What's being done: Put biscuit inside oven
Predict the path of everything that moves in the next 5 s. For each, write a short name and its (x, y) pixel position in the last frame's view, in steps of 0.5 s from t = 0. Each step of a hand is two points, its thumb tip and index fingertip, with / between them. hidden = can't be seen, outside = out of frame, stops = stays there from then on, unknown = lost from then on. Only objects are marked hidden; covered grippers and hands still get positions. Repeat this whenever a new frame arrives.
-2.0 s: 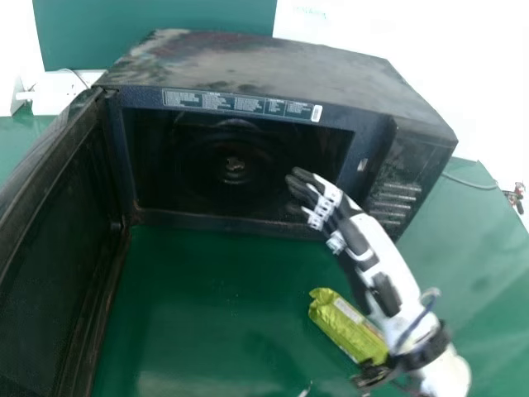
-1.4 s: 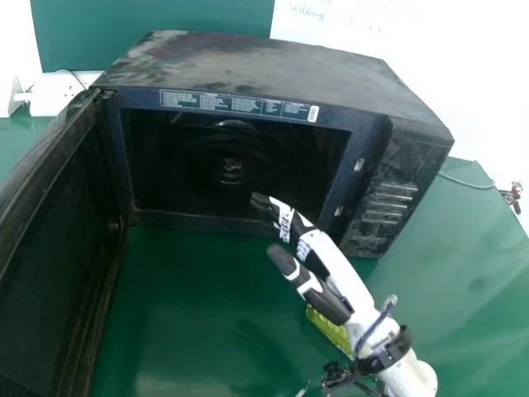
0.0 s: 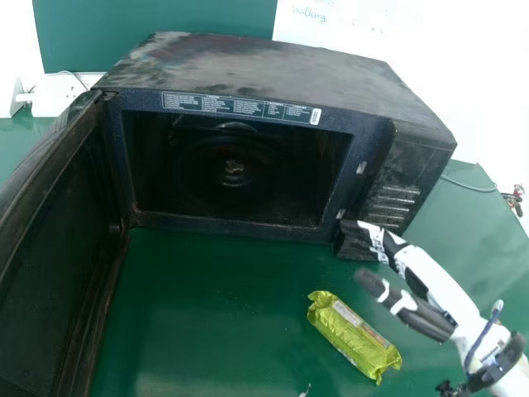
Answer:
right robot hand: (357, 273)/(340, 223) (346, 298)/(345, 239) (339, 328)/(353, 267) (342, 349)/(358, 284) (345, 368)/(363, 298) (342, 370)/(360, 300) (339, 367)/(358, 300) (339, 361)/(359, 300) (334, 362)/(355, 306) (324, 366)/(346, 310) (321, 355)/(347, 312)

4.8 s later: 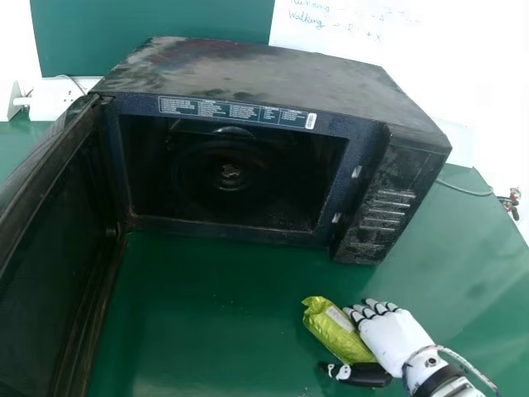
green biscuit packet: (345, 340) (348, 340) (353, 343) (356, 345) (350, 337) (345, 325) (338, 313) (315, 299) (291, 283) (273, 259) (258, 231)
right robot hand: (318, 365)/(342, 309) (326, 342)/(354, 317) (330, 345)/(359, 320) (333, 346)/(362, 322) (328, 332)/(357, 312) (328, 314)/(349, 294) (324, 299)/(341, 281) (301, 285)/(317, 266) (276, 267)/(293, 249) (256, 244)/(276, 230) (240, 217)/(263, 207)

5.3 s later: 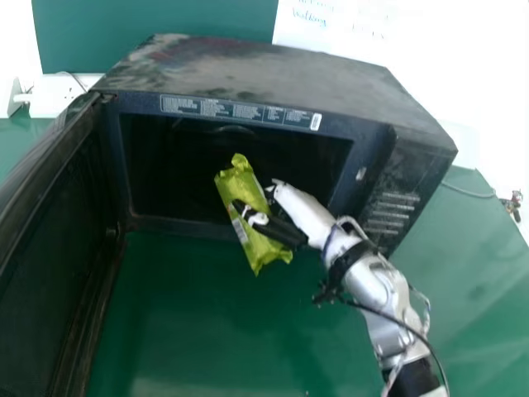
green biscuit packet: (252, 214) (250, 189) (251, 179) (254, 174) (255, 176) (256, 179) (258, 181) (259, 180) stops
right robot hand: (233, 202)/(257, 193) (232, 178)/(256, 171) (234, 167)/(258, 162) (237, 160)/(260, 156) (237, 163)/(261, 160) (238, 167)/(262, 163) (239, 169)/(263, 165) (240, 169)/(264, 165) (242, 169)/(266, 165) (243, 167)/(267, 164) (239, 170)/(267, 162)

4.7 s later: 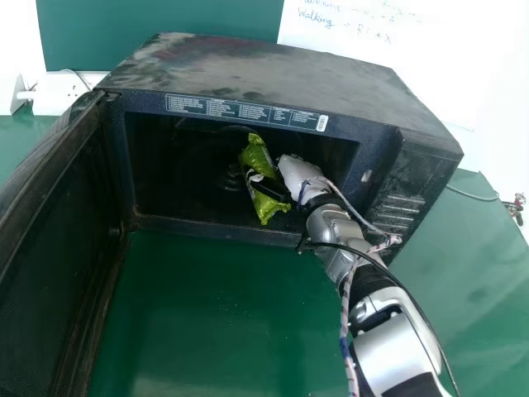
green biscuit packet: (264, 179) (263, 180) (262, 181) (264, 182) (269, 184) (272, 187) (264, 195) (256, 195) stops
right robot hand: (244, 167)/(268, 164) (235, 172)/(267, 161) (229, 173)/(265, 158) (230, 170)/(262, 154) (233, 179)/(260, 157) (236, 188)/(258, 163) (252, 217)/(267, 182) (260, 227)/(273, 190) (256, 228)/(269, 188) (264, 239)/(274, 195) (295, 266)/(295, 220)

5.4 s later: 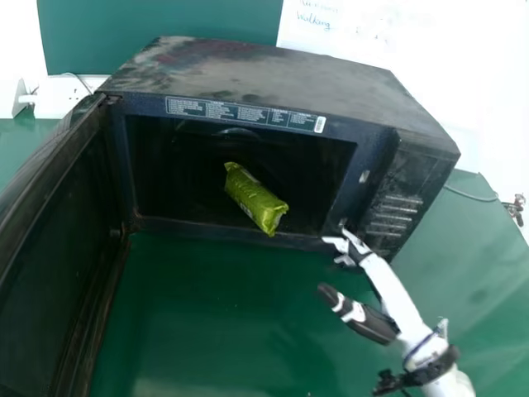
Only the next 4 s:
black microwave oven door: (51, 269) (51, 269) (51, 269) (110, 273) (225, 238) (241, 204) (242, 188) stops
right robot hand: (319, 287)/(312, 240) (380, 280)/(347, 256) (431, 246)/(376, 265) (440, 241)/(389, 262) (440, 242)/(392, 260) (446, 241)/(401, 255) (441, 245)/(402, 257) (433, 251)/(402, 256) (425, 257)/(402, 255)
left robot hand: outside outside outside (73, 329)/(85, 241) (92, 350)/(116, 262) (98, 361)/(122, 270) (106, 366)/(134, 277) (119, 352)/(148, 261) (133, 337)/(162, 245)

